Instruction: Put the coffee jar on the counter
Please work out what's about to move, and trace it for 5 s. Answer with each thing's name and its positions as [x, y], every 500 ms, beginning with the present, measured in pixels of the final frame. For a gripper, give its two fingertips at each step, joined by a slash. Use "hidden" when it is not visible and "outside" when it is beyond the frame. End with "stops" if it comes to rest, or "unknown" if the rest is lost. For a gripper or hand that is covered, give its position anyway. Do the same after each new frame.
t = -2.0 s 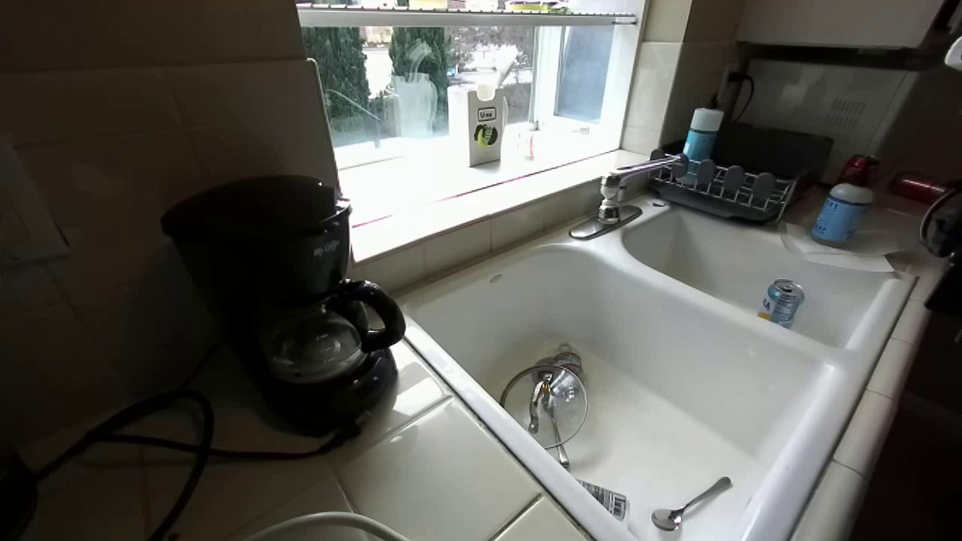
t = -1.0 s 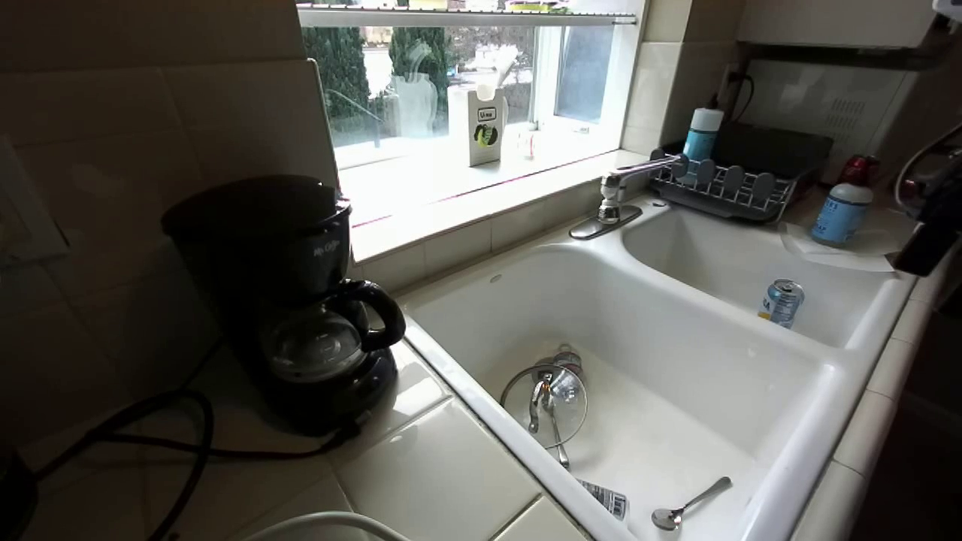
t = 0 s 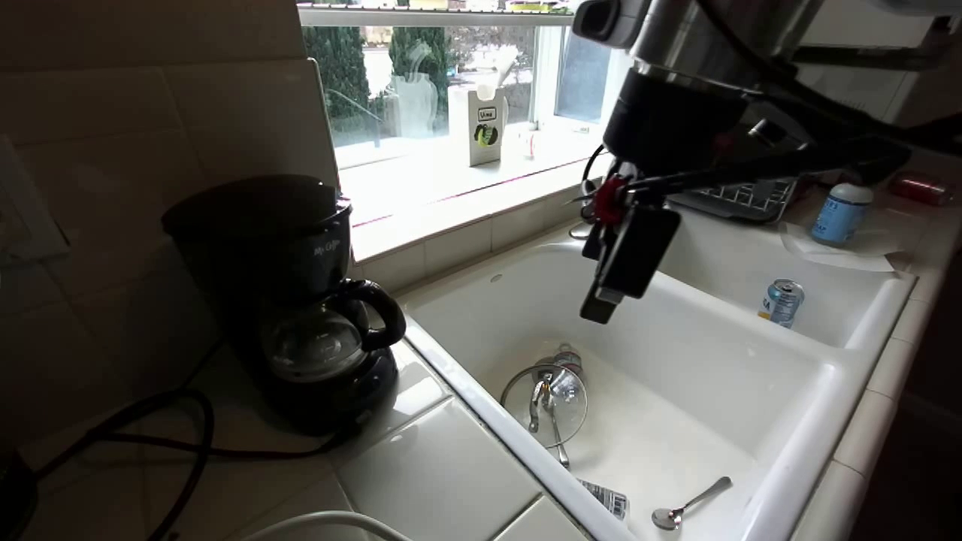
gripper: [592, 258]/[595, 315] [500, 238]/[477, 281] [500, 235]/[476, 279] [489, 232]/[466, 274] [444, 247]/[419, 285] [398, 271]/[368, 312] [384, 278]/[356, 320] [378, 269]/[355, 304] [360, 271]/[337, 305] [347, 287]/[333, 307] [350, 288]/[336, 307]

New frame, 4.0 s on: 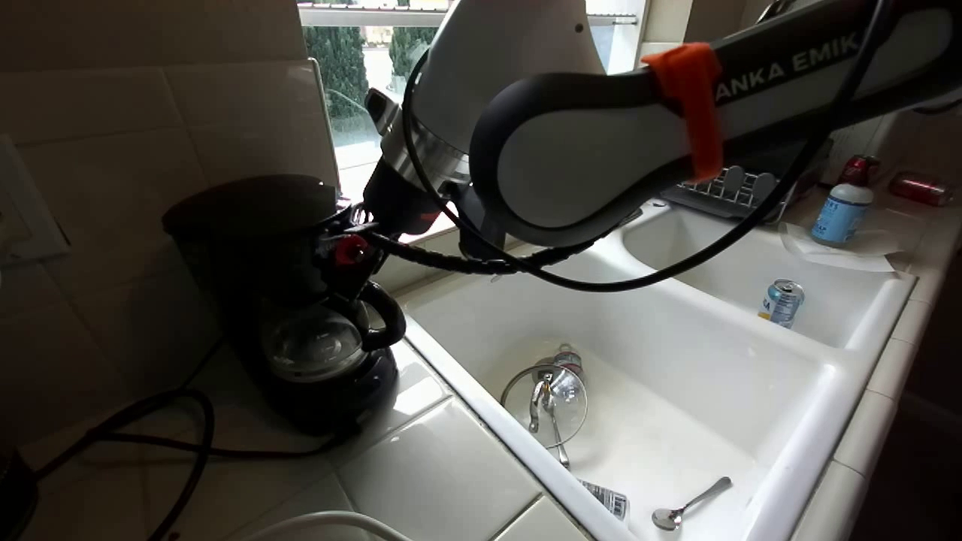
glass coffee carafe with black handle: [329, 331] [329, 331] [329, 331] [332, 331] [336, 331] [344, 332] [356, 334] [369, 336] [378, 341] [389, 354] [415, 394]
gripper: [360, 271]/[337, 305] [347, 287]/[333, 307] [350, 288]/[336, 307] [364, 296]/[349, 318] [365, 304]/[358, 316] [374, 316]/[374, 318] [394, 334]/[394, 334] [408, 339]/[408, 339] [422, 354]/[422, 354] [441, 368]/[441, 368] [464, 390]/[464, 390]

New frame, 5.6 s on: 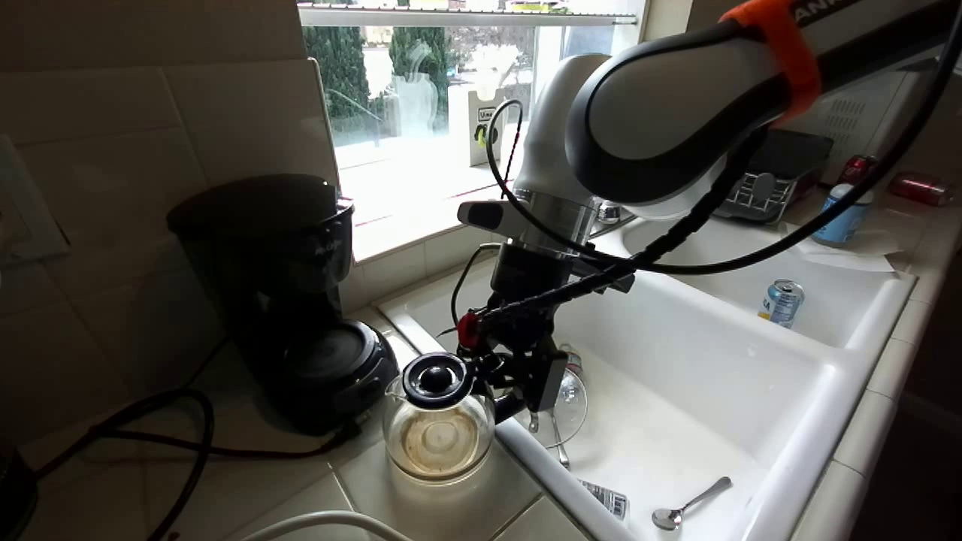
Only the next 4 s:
glass coffee carafe with black handle: [443, 416] [466, 422] [449, 421] [428, 422] stops
gripper: [492, 410]/[492, 410] [519, 405]/[519, 405] [489, 385]/[489, 385] [457, 369]/[488, 378] [434, 348]/[497, 365] [430, 343]/[505, 365] [458, 289]/[528, 325] [608, 303]/[690, 345] [710, 310]/[806, 357]

